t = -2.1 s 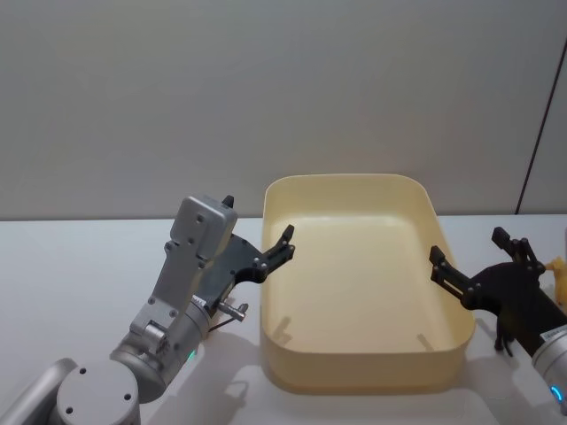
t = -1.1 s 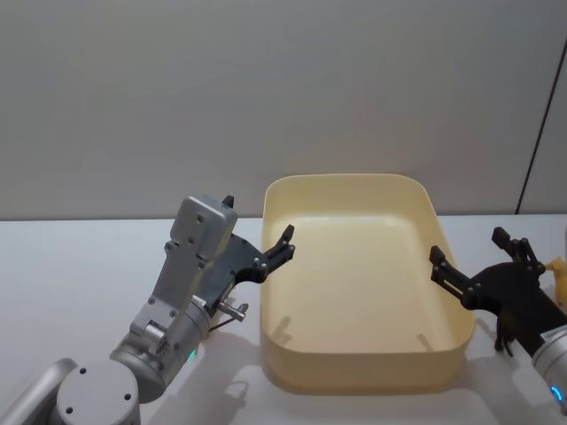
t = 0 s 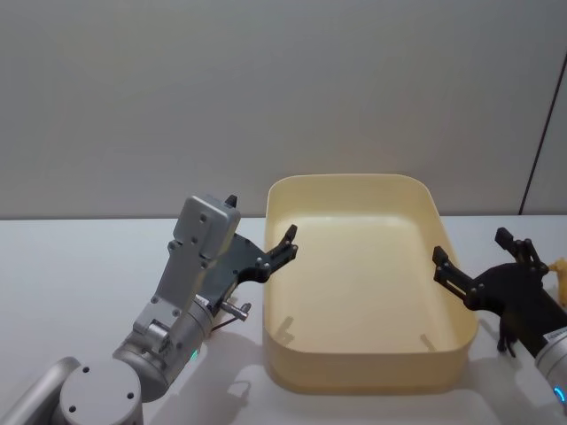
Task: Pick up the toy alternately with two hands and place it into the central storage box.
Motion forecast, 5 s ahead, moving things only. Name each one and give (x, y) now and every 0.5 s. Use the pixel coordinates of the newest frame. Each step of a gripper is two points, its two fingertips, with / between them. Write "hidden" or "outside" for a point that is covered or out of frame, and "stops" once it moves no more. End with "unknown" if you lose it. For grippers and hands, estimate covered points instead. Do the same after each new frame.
robot's right gripper: (435, 248)/(494, 230) (435, 248)/(494, 230) (435, 248)/(494, 230) (435, 248)/(494, 230) (446, 251)/(507, 233) (488, 263)/(552, 249) (491, 282)/(552, 271) (492, 291)/(552, 284) (478, 303)/(536, 295) (475, 308)/(523, 301) (487, 307)/(508, 304)

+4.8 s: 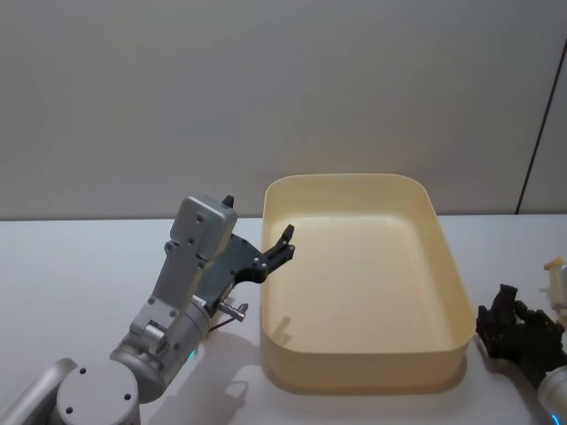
black toy panther: (503, 314) (503, 307) (500, 291) (490, 244) (476, 209) (444, 229) (412, 250) (387, 266) stops
robot's right gripper: (481, 308)/(514, 303) (489, 308)/(506, 305) (493, 292)/(511, 289) (499, 226)/(519, 223) (452, 209)/(470, 204) (376, 228)/(401, 216) (356, 235)/(401, 213) (421, 216)/(474, 200) (507, 229)/(565, 218) (551, 264)/outside (556, 293)/outside

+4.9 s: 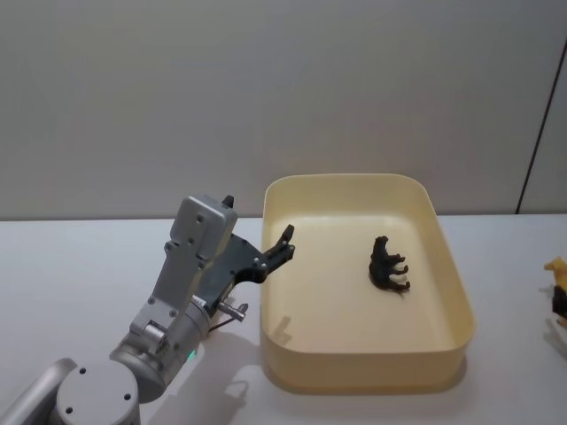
yellow toy lioness: (563, 289) (563, 289) (562, 287) (558, 281) (534, 231) (478, 192) (433, 217) (410, 260) stops
robot's left gripper: (227, 201)/(284, 229) (227, 201)/(284, 229) (227, 201)/(284, 229) (227, 201)/(284, 229) (227, 201)/(284, 229) (227, 201)/(284, 229) (227, 201)/(284, 229) (227, 201)/(284, 229) (227, 201)/(284, 229) (227, 201)/(284, 229) (179, 206)/(242, 230)
robot's right gripper: (558, 289)/outside (549, 301)/outside (558, 303)/outside (553, 298)/outside (527, 245)/(548, 241) (466, 197)/(485, 193) (406, 201)/(432, 193) (379, 206)/(425, 191) (398, 200)/(448, 189) (439, 196)/(491, 190) (452, 195)/(504, 191)

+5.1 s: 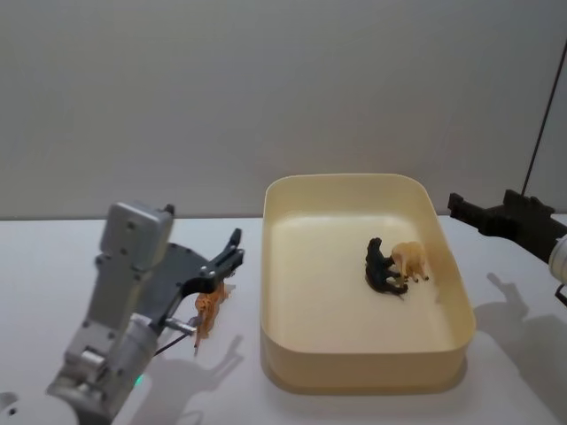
orange toy tiger: (213, 298) (213, 298) (213, 298) (213, 298) (213, 298) (214, 296) (213, 294) (206, 268) (216, 215) (266, 200) (321, 253)
robot's left gripper: (167, 212)/(231, 234) (156, 254)/(218, 275) (170, 285)/(226, 306) (181, 287)/(233, 305) (185, 287)/(236, 303) (193, 289)/(226, 299) (201, 292)/(216, 297) (191, 268)/(207, 273) (203, 213)/(219, 219) (248, 196)/(263, 204) (312, 193)/(331, 204)

